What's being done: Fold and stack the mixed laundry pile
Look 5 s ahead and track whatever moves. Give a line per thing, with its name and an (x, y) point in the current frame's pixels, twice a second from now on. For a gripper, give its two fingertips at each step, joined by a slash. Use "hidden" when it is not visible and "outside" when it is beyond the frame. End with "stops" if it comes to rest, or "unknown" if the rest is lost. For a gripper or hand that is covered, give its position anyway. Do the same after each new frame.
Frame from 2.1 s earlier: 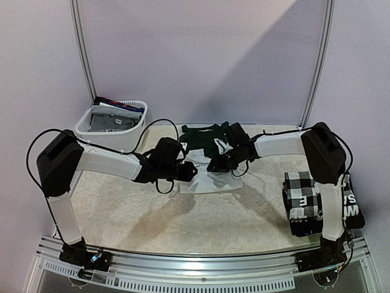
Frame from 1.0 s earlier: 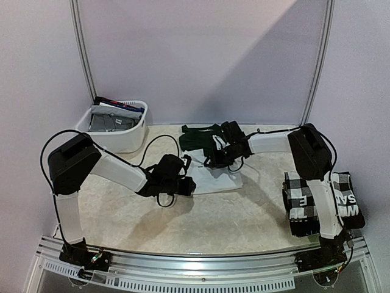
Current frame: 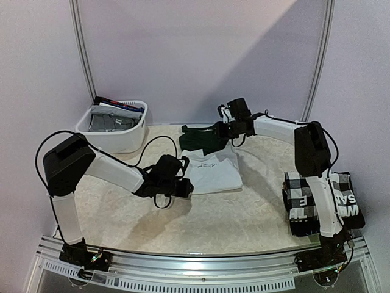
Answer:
robot's left gripper: (190, 188)/(193, 188) (201, 165)/(205, 165) (202, 169)/(206, 170) (196, 164)/(199, 165) (186, 158)/(189, 158) (177, 156)/(183, 157) (184, 165)/(193, 170) (197, 169)/(207, 184) (209, 180)/(213, 199) (216, 185)/(217, 202) (219, 183)/(219, 194)
robot's right gripper: (211, 134)/(218, 134) (225, 149)/(229, 150) (229, 168)/(231, 168) (228, 178)/(229, 178) (233, 187)/(233, 187) (229, 173)/(231, 173) (227, 153)/(228, 153) (231, 161)/(232, 162) (243, 167)/(247, 168) (252, 166)/(258, 167) (253, 166)/(260, 167)

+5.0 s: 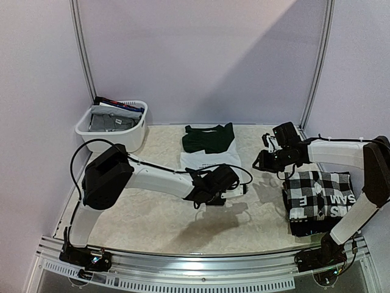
white and dark green T-shirt: (211, 161) (210, 161) (207, 173) (207, 185) (207, 190) (210, 190) (213, 188) (214, 182) (214, 179) (212, 172) (202, 166)
robot's left gripper: (219, 183)/(219, 193) (218, 188)/(218, 188) (214, 201)/(214, 201) (211, 212)/(211, 213) (214, 210)/(214, 210) (218, 205)/(218, 205) (218, 192)/(218, 192) (223, 164)/(223, 165) (223, 154)/(223, 155) (216, 148)/(216, 148) (195, 142)/(195, 143)
robot's right gripper: (253, 166)/(260, 167) (253, 165)/(259, 166) (243, 165)/(248, 166) (230, 177)/(233, 178) (230, 190)/(232, 191) (235, 202)/(238, 202) (242, 191)/(246, 190) (256, 171)/(260, 171) (256, 169)/(260, 170) (253, 173)/(257, 173) (248, 175)/(251, 175)

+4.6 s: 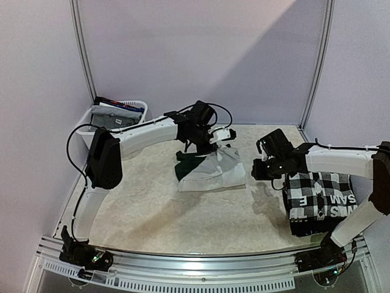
white and dark green T-shirt: (211, 171) (201, 165) (192, 159) (190, 158) (190, 158) (190, 158) (190, 158) (188, 159) (180, 161) stops
robot's left gripper: (214, 146)/(214, 147) (192, 143)/(192, 143) (169, 144)/(181, 151) (175, 126)/(193, 132) (192, 140)/(206, 145) (196, 146)/(208, 150) (200, 149)/(200, 149) (170, 144)/(170, 144) (150, 161)/(150, 161) (144, 141)/(158, 143) (168, 137)/(183, 141)
robot's right gripper: (253, 173)/(256, 173) (247, 175)/(251, 175) (243, 177)/(247, 177) (242, 176)/(246, 176) (244, 178)/(248, 178) (244, 179)/(248, 179) (244, 180)/(247, 180) (243, 180)/(247, 180) (242, 182)/(246, 182) (233, 177)/(243, 177) (210, 148)/(222, 152)

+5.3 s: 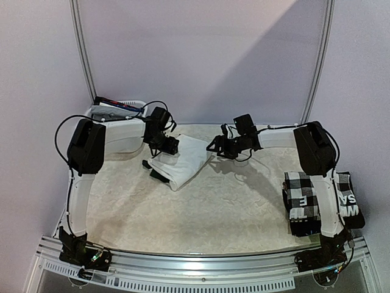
white and dark green T-shirt: (180, 161) (180, 164) (200, 191) (207, 203) (208, 205) (211, 206) (208, 205) stops
robot's left gripper: (162, 147)/(176, 151) (171, 154)/(177, 156) (195, 180)/(199, 185) (194, 179)/(200, 189) (181, 178)/(194, 186) (178, 204)/(182, 206) (175, 183)/(185, 190) (199, 158)/(209, 172) (225, 175)/(229, 187) (226, 182)/(229, 190) (228, 189)/(228, 189)
robot's right gripper: (207, 149)/(218, 154) (209, 159)/(211, 160) (232, 180)/(239, 184) (244, 164)/(253, 166) (221, 178)/(228, 178) (225, 192)/(233, 192) (225, 197)/(237, 197) (251, 173)/(264, 176) (253, 178)/(266, 181) stops

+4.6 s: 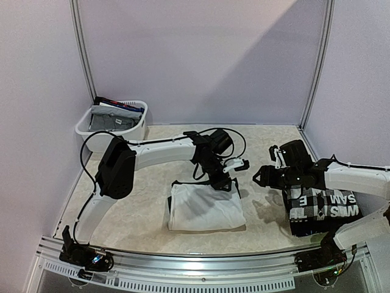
white and dark green T-shirt: (207, 205) (206, 205) (205, 204) (205, 201) (205, 198) (205, 195) (207, 196) (208, 197) (210, 198) stops
robot's left gripper: (227, 182)/(229, 191) (227, 189)/(227, 189) (228, 178)/(228, 178) (226, 176)/(226, 177) (224, 171)/(224, 172) (223, 164)/(223, 164) (227, 166)/(227, 167) (227, 160)/(231, 172) (197, 143)/(208, 151) (184, 195)/(191, 199) (172, 194)/(183, 200)
robot's right gripper: (254, 178)/(266, 181) (256, 179)/(268, 181) (250, 181)/(255, 183) (235, 200)/(237, 201) (233, 210)/(233, 210) (232, 210)/(232, 210) (242, 204)/(246, 204) (254, 196)/(260, 197) (235, 194)/(239, 195) (231, 204)/(235, 204) (235, 202)/(240, 202)

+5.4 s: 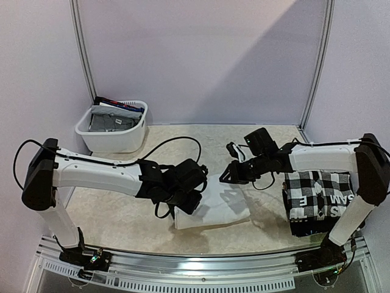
white and dark green T-shirt: (210, 201) (209, 203) (209, 203) (209, 203) (209, 203) (207, 203) (202, 203) (197, 204) stops
robot's left gripper: (190, 198)/(197, 203) (185, 216)/(191, 219) (181, 208)/(195, 218) (229, 204)/(233, 223) (243, 204)/(242, 221) (242, 213)/(242, 215) (227, 214)/(228, 215) (227, 214)/(227, 216) (226, 213)/(227, 215) (226, 212)/(227, 214) (223, 210)/(229, 234)
robot's right gripper: (221, 180)/(225, 180) (219, 184)/(223, 185) (224, 175)/(233, 176) (257, 164)/(274, 167) (276, 159)/(297, 163) (276, 164)/(298, 167) (248, 168)/(266, 175) (229, 182)/(244, 192) (219, 189)/(231, 198) (220, 190)/(226, 195) (226, 195)/(226, 195)

